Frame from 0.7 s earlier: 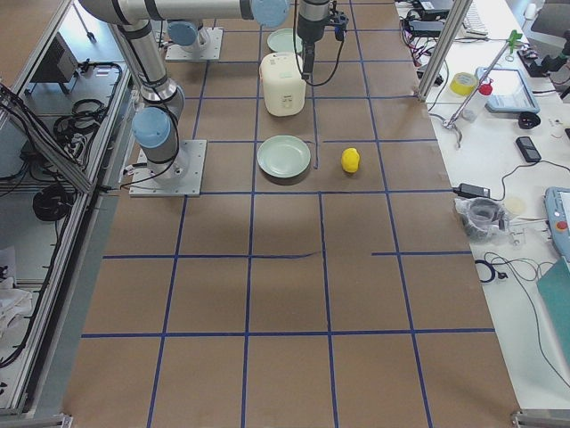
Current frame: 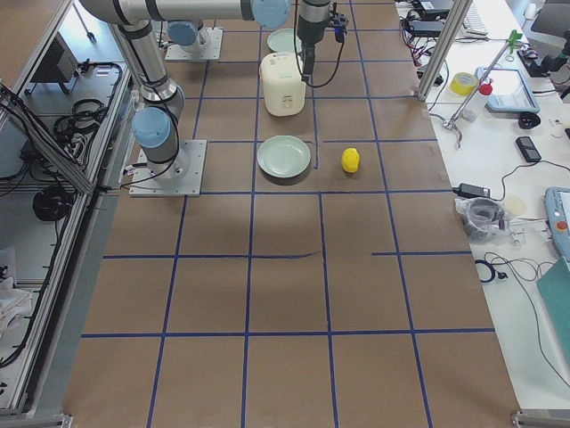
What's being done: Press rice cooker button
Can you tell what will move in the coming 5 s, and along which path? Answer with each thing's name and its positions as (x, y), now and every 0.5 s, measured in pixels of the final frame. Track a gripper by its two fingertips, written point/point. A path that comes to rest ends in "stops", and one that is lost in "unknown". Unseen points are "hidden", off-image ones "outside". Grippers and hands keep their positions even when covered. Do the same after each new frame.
black robot gripper: (305, 81)/(305, 79) (304, 82)/(304, 80) (304, 83)/(304, 81) (303, 84)/(303, 82) (302, 84)/(302, 83) (300, 83)/(300, 81) (297, 79)/(297, 77) (292, 75)/(292, 73) (289, 73)/(289, 71) stops

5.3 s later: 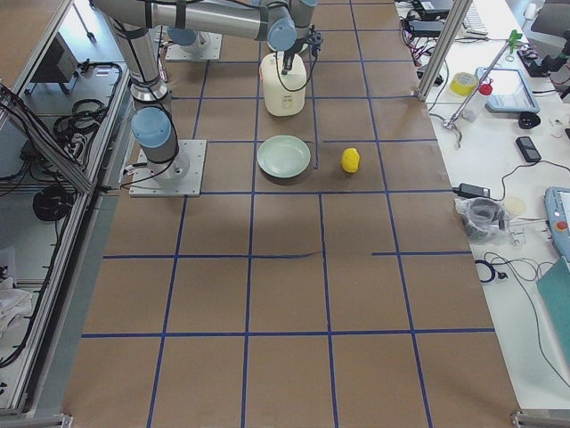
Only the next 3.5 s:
white rice cooker lid: (282, 68) (282, 68) (283, 65) (284, 53) (282, 39) stops
black robot gripper: (284, 75)/(284, 73) (283, 76)/(283, 74) (289, 69)/(289, 67) (295, 60)/(295, 59) (302, 64)/(302, 63) (306, 72)/(306, 70) (303, 74)/(303, 73) (300, 73)/(300, 71)

